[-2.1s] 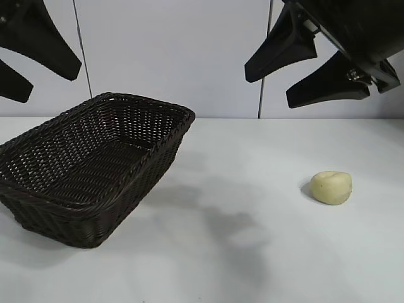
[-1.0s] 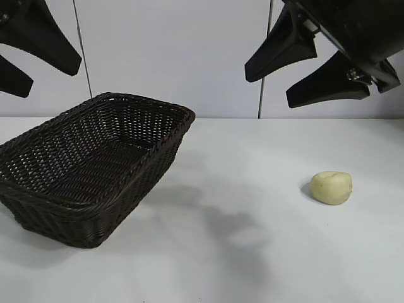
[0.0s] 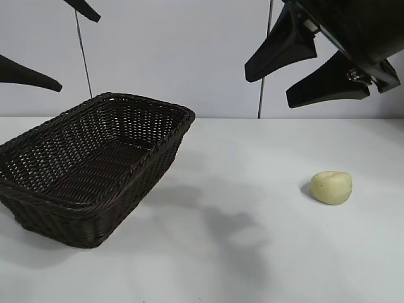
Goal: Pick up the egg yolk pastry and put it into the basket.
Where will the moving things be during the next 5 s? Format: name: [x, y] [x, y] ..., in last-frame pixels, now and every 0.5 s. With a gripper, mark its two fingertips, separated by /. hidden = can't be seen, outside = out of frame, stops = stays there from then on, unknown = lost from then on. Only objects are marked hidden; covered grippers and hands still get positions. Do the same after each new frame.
dark brown wicker basket: [90, 168] [90, 168] [90, 168] [90, 168] [91, 168] [94, 170] [96, 171] [111, 153] [139, 135] [161, 132] [164, 151]
robot's left gripper: [74, 69]/[97, 26] [11, 112]/[46, 79] [6, 171]/[44, 142] [18, 204]/[53, 176] [21, 226]/[53, 197] [36, 216]/[43, 210] [33, 215]/[40, 209] [37, 169]/[44, 164] [55, 127]/[62, 124] [90, 119]/[96, 117] [96, 136]/[101, 135]

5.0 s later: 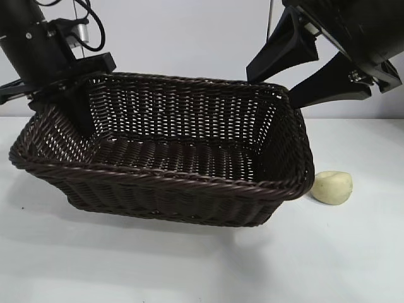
dark brown wicker basket: [165, 149] [152, 177] [159, 182] stops
robot's left gripper: [95, 134]/[100, 133] [88, 165]/[93, 164] [97, 177]/[102, 176] [93, 178]/[115, 171] [65, 138]/[91, 132] [23, 124]/[53, 124] outside/[7, 123] outside outside outside outside

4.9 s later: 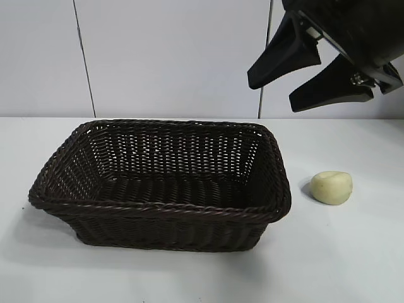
pale yellow egg yolk pastry: [331, 187] [331, 187] [331, 187] [331, 187] [331, 187] [331, 187] [331, 187] [332, 186] [338, 156] [351, 101] [294, 106]
robot's right gripper: [251, 84]/[279, 103] [251, 84]/[279, 103] [252, 85]/[280, 105] [281, 74]/[313, 90] [299, 103]/[334, 110] [320, 137]/[356, 146] [310, 166]/[343, 175] [313, 186]/[333, 191] [327, 161]/[329, 161] [339, 103]/[341, 104] [281, 107]/[283, 108]

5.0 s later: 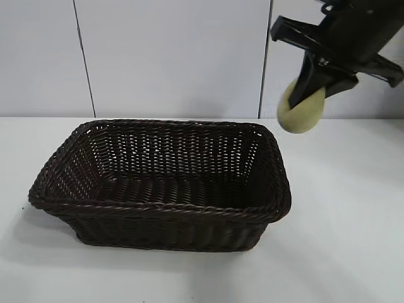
pale yellow egg yolk pastry: [301, 105] [213, 107] [183, 128] [178, 168] [178, 191] stops
robot's right gripper: [288, 107]/[290, 108] [196, 109]/[199, 110] [164, 135]/[166, 135] [166, 182]/[168, 183] [152, 175]/[180, 178] [151, 141]/[183, 147] [228, 114]/[260, 116] [336, 100]/[368, 98] [389, 99]/outside [375, 96]/outside outside

